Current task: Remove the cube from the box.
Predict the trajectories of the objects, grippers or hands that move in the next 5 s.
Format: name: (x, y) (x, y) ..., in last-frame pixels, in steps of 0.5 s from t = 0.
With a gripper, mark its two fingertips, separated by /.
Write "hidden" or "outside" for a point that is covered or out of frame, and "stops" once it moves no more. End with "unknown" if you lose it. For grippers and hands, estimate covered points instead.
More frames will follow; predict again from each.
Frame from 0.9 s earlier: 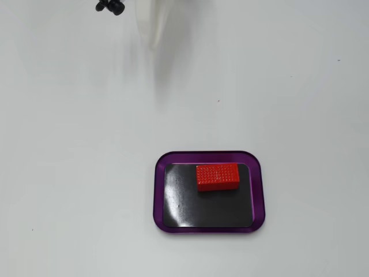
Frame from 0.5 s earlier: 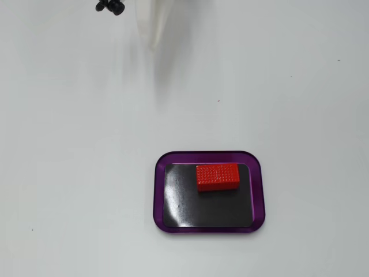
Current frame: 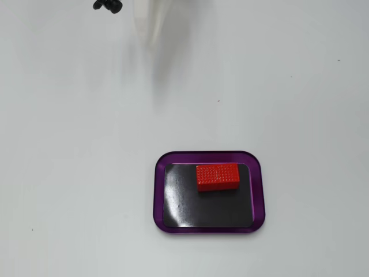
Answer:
red block: (218, 177) (218, 177) (218, 177) (218, 177) (217, 174) (216, 170) (213, 150) (208, 107) (203, 76) (201, 89) (206, 94)
white robot gripper: (142, 39)/(151, 47) (142, 16)/(159, 5) (199, 134)/(201, 105) (226, 185)/(220, 153) (227, 187)/(222, 160) (224, 185)/(221, 162) (221, 166)/(218, 146) (216, 122)/(214, 104) (211, 89)/(210, 73) (208, 100)/(207, 84) (208, 96)/(207, 80)

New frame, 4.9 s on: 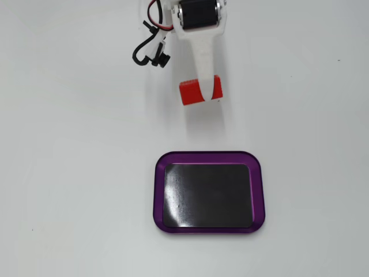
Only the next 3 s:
red block: (201, 90) (226, 108) (241, 118) stops
white robot gripper: (208, 101)/(207, 84) (209, 78)/(207, 60) (209, 65)/(208, 46) outside (165, 46)/(170, 50) stops

